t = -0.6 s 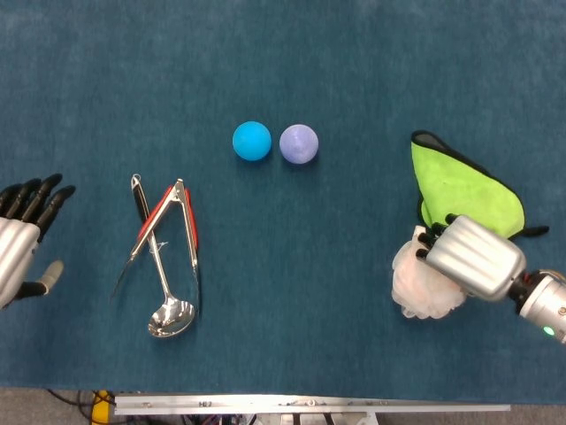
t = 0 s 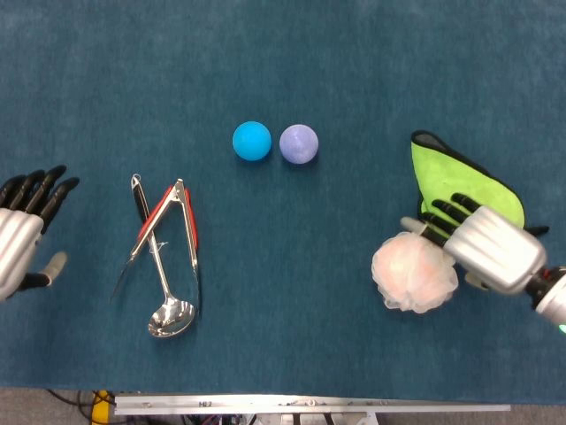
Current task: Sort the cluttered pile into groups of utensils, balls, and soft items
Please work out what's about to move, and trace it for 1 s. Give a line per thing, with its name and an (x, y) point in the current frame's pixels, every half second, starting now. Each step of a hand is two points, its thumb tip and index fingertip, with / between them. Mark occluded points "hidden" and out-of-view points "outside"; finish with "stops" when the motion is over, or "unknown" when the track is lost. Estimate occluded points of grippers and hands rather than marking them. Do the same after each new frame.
left robot hand: (63, 255)/(77, 181) (56, 226)/(64, 150) (46, 217)/(45, 140)

